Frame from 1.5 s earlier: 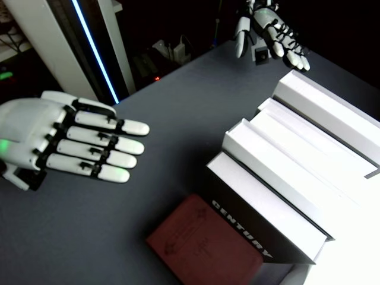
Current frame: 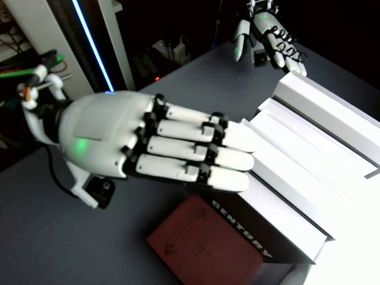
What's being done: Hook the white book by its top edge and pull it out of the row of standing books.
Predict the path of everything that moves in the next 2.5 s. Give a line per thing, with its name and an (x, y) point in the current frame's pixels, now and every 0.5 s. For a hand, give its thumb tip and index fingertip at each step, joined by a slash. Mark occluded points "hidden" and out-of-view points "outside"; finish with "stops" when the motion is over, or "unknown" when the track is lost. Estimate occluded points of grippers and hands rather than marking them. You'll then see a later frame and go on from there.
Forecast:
white book with dark band: (272, 184) (272, 184) (268, 176) (248, 157) (224, 149) (210, 154)
left robot hand: (193, 132)/(257, 143) (205, 133)/(270, 143) (196, 116)/(262, 121) (168, 91)/(222, 91) (136, 83)/(174, 92) (119, 87)/(147, 103)
right robot hand: (237, 61)/(282, 66) (237, 62)/(281, 67) (239, 62)/(283, 66) (241, 59)/(287, 63) (242, 57)/(290, 59) (244, 57)/(293, 57)

